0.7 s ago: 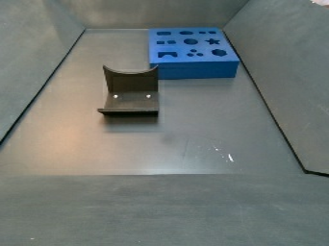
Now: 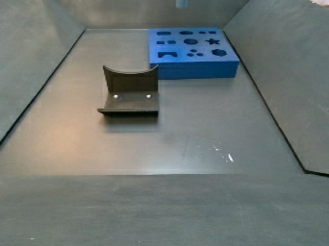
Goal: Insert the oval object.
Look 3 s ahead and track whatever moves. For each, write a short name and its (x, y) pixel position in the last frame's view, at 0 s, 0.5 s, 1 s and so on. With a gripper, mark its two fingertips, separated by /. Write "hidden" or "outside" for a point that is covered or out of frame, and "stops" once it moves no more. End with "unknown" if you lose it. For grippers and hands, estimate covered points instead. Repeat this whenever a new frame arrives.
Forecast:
light blue oval peg: (182, 2) (184, 10) (186, 12) (188, 14) (189, 18) (188, 26) (187, 30)
robot gripper: outside (188, 8)/(177, 5) (187, 11)/(182, 7) (187, 13)/(186, 10) (186, 17)/(189, 13) (185, 25)/(190, 21) (184, 30)/(190, 26)

